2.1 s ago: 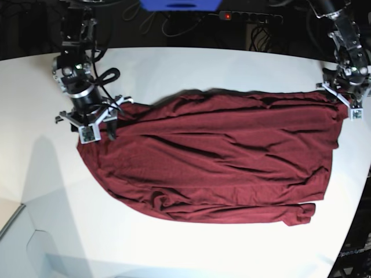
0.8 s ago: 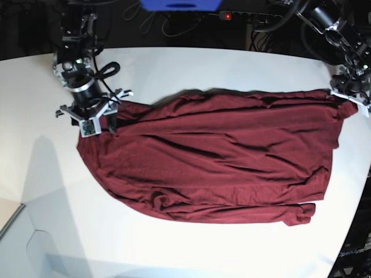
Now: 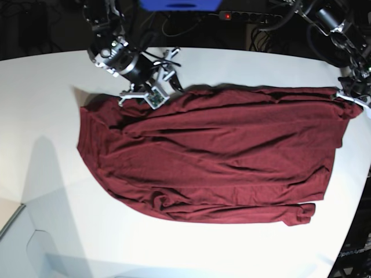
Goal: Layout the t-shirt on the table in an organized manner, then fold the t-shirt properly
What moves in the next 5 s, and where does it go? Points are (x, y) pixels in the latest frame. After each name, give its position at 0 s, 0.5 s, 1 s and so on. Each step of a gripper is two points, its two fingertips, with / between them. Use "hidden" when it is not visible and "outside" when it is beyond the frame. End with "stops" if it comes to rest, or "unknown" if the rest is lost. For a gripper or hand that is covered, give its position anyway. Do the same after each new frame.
dark red long-sleeve t-shirt: (214, 151) (214, 150) (214, 150) (214, 149) (213, 148) (212, 147) (211, 147) (210, 150) (208, 152) (207, 155) (206, 157)
robot's left gripper: (351, 103)/(349, 104) (352, 103)/(351, 104) (352, 103)/(351, 104) (355, 110)/(354, 111) (367, 119)/(365, 119) (368, 120)/(367, 120) (365, 126)/(363, 127) (360, 144)/(359, 145) (346, 154)/(345, 154) (346, 155)/(345, 156) (344, 161)/(343, 161)
robot's right gripper: (183, 95)/(171, 105) (197, 94)/(185, 103) (202, 93)/(191, 101) (195, 90)/(194, 91) (200, 88)/(199, 90) (198, 85)/(197, 86) (201, 92)/(200, 93) (197, 112)/(196, 113) (194, 129)/(193, 131) (183, 140)/(182, 141) (182, 134)/(181, 135)

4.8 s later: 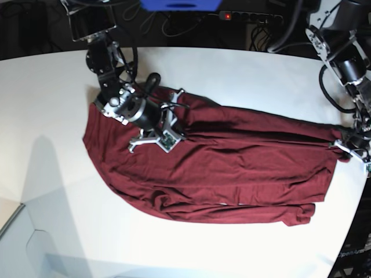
dark red long-sleeve t-shirt: (206, 157) (206, 157) (206, 157) (206, 157) (206, 156) (206, 156) (208, 156) (211, 155) (214, 153) (215, 147) (216, 140)
robot's left gripper: (346, 156)/(345, 157) (348, 161)/(336, 164) (361, 161)/(340, 165) (347, 146)/(328, 151) (341, 144)/(336, 145) (341, 144)/(339, 145) (341, 144)/(339, 145) (345, 143)/(343, 144) (350, 143)/(349, 143) (356, 136)/(354, 136) (358, 121)/(356, 121)
robot's right gripper: (184, 139)/(183, 140) (181, 136)/(175, 141) (166, 134)/(146, 150) (145, 126)/(124, 139) (107, 119)/(85, 128) (111, 105)/(90, 116) (121, 99)/(100, 109) (117, 105)/(101, 112) (104, 104)/(103, 105) (102, 100)/(100, 101) (89, 91)/(88, 92)

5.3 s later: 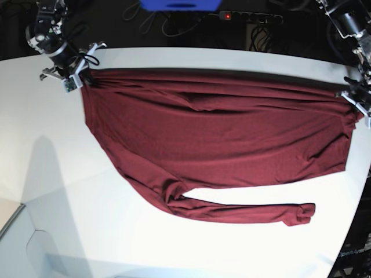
robot's left gripper: (356, 110)/(354, 110) (355, 108)/(353, 108) (357, 107)/(351, 107) (364, 105)/(348, 106) outside/(360, 116) outside/(354, 152) (347, 166)/(334, 172) (345, 167)/(333, 174) (342, 167)/(329, 174) (342, 157)/(330, 164) (343, 153)/(332, 160)
robot's right gripper: (90, 83)/(88, 84) (90, 82)/(88, 83) (93, 80)/(83, 84) (93, 82)/(77, 90) (92, 85)/(77, 93) (91, 100)/(76, 107) (89, 102)/(73, 109) (73, 111)/(57, 117) (77, 109)/(61, 114) (70, 113)/(53, 117) (70, 113)/(54, 117)

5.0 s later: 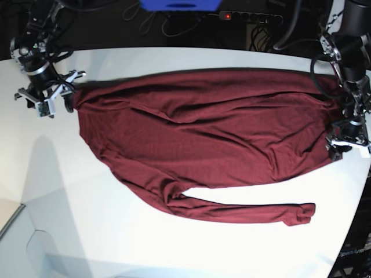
robot's left gripper: (343, 153)/(332, 160) (342, 153)/(331, 161) (339, 155)/(333, 159) (336, 165)/(336, 165) (343, 187)/(343, 188) (343, 186)/(342, 186) (344, 191)/(343, 191) (343, 191)/(343, 191) (344, 190)/(343, 190) (352, 189)/(352, 189) (351, 180)/(351, 180)
robot's right gripper: (70, 113)/(54, 117) (70, 113)/(54, 117) (70, 113)/(54, 117) (70, 119)/(53, 123) (107, 161)/(90, 166) (132, 177)/(118, 181) (131, 187)/(117, 190) (126, 180)/(121, 181) (113, 190)/(112, 191) (109, 180)/(109, 180) (107, 166)/(106, 166)

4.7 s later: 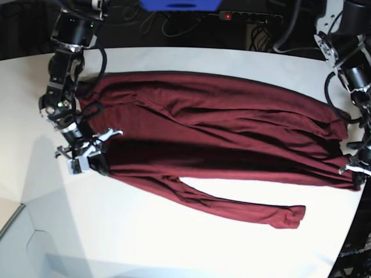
dark red long-sleeve t-shirt: (212, 136) (210, 130) (210, 127) (209, 124) (208, 123) (208, 123) (208, 122) (206, 121) (205, 120) stops
robot's left gripper: (356, 187)/(355, 187) (347, 173)/(347, 173) (351, 169)/(350, 169) (350, 156)/(349, 156) (335, 148)/(334, 148) (346, 150)/(345, 150) (346, 149)/(345, 150) (346, 149)/(345, 149) (336, 146)/(336, 147) (337, 145)/(336, 145) (343, 142)/(333, 145)
robot's right gripper: (108, 174)/(107, 174) (99, 161)/(98, 161) (93, 155)/(92, 155) (93, 151)/(92, 151) (97, 136)/(96, 136) (93, 138)/(92, 138) (91, 135)/(90, 135) (92, 119)/(91, 119) (94, 109)/(94, 109) (95, 108)/(94, 108) (96, 103)/(87, 106)

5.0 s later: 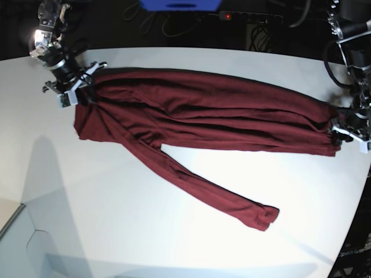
robot's left gripper: (343, 142)/(333, 145) (361, 165)/(350, 168) (338, 185)/(326, 187) (258, 202)/(244, 200) (198, 201)/(187, 191) (209, 190)/(199, 180) (201, 182)/(201, 182) (228, 190)/(228, 190) (249, 200)/(248, 200) (269, 191)/(269, 190) (287, 157)/(286, 156)
robot's right gripper: (96, 103)/(87, 106) (92, 112)/(82, 116) (112, 156)/(101, 160) (136, 149)/(125, 155) (109, 127)/(98, 132) (110, 127)/(99, 131) stops

